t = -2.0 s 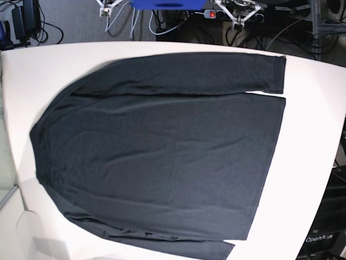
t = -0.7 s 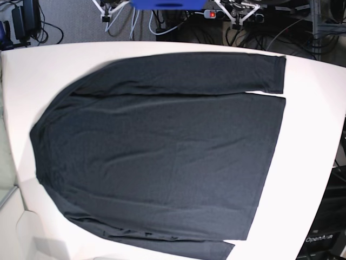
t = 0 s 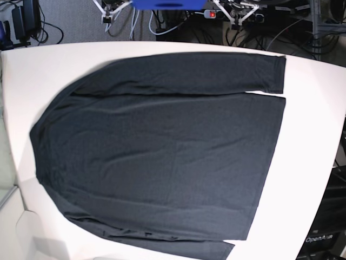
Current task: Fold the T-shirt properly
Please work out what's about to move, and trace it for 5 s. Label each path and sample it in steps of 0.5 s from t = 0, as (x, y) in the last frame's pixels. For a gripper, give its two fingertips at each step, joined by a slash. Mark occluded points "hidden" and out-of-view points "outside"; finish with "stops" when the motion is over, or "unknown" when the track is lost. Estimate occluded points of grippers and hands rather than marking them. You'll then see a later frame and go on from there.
robot's left gripper: (231, 12)/(231, 12) (232, 17)/(232, 17) (239, 19)/(239, 19) (247, 16)/(247, 16) (255, 20)/(254, 20) (266, 77)/(265, 77) (260, 77)/(260, 77) (252, 46)/(251, 46) (268, 29)/(268, 29) (224, 37)/(224, 37) (219, 25)/(219, 25)
robot's right gripper: (119, 10)/(118, 10) (110, 6)/(109, 6) (104, 1)/(104, 1) (100, 2)/(99, 2) outside outside stops

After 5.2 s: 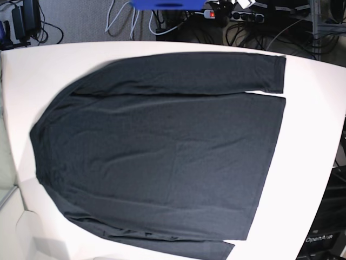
robot's left gripper: (222, 26)/(221, 26) (221, 23)/(221, 23) (221, 23)/(221, 23) (225, 24)/(225, 24) (225, 20)/(225, 20) (216, 6)/(216, 6) outside (236, 14)/(236, 14) (249, 17)/(249, 17) (251, 10)/(251, 10) (239, 15)/(239, 15)
robot's right gripper: outside outside outside (91, 1)/(90, 1) (91, 1)/(90, 1) (91, 4)/(90, 4) (91, 4)/(90, 4) (91, 6)/(90, 6) (89, 9)/(88, 9) (89, 15)/(88, 15) (91, 13)/(90, 12)

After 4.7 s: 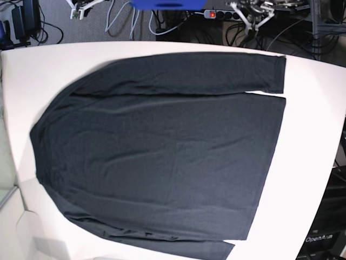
robot's left gripper: (243, 19)/(243, 19) (242, 15)/(242, 15) (238, 18)/(238, 18) (238, 17)/(238, 17) (237, 20)/(237, 20) (238, 21)/(238, 21) (236, 18)/(236, 18) (236, 17)/(236, 17) (234, 11)/(234, 11) (237, 1)/(237, 1) outside
robot's right gripper: (87, 15)/(86, 15) (96, 8)/(95, 8) (99, 6)/(98, 6) (102, 5)/(101, 5) (104, 4)/(104, 4) (103, 3)/(102, 3) (103, 2)/(102, 2) outside outside outside outside

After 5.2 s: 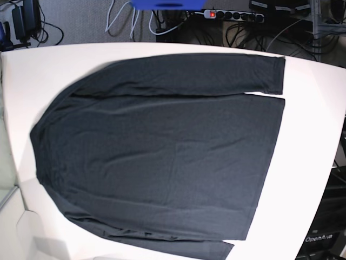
robot's left gripper: outside outside outside (280, 3)/(280, 3) (283, 12)/(282, 12) (282, 12)/(282, 12) (281, 13)/(281, 13) (284, 21)/(278, 16) (291, 27)/(281, 20) (293, 36)/(280, 27) (293, 54)/(279, 49)
robot's right gripper: outside outside outside outside outside outside (64, 39)/(63, 39) (82, 63)/(81, 63) (92, 76)/(81, 76) stops

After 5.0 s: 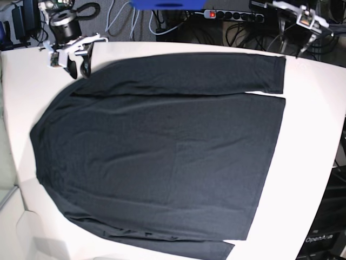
robot's left gripper: (293, 54)/(279, 49) (289, 61)/(275, 56) (291, 61)/(270, 53) (291, 64)/(269, 57) (294, 73)/(273, 67) (297, 72)/(276, 67) (292, 69)/(271, 64) (293, 67)/(273, 63) (288, 66)/(268, 62) (284, 64)/(263, 60) (280, 65)/(259, 59)

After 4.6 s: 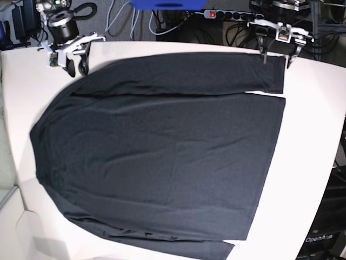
robot's left gripper: (283, 65)/(262, 60) (279, 65)/(258, 59) (278, 65)/(256, 60) (283, 68)/(261, 63) (275, 63)/(258, 63) (296, 60)/(279, 61) (301, 62)/(284, 63) (295, 60)/(278, 62) (290, 61)/(273, 63) (286, 66)/(269, 68) (278, 65)/(277, 65)

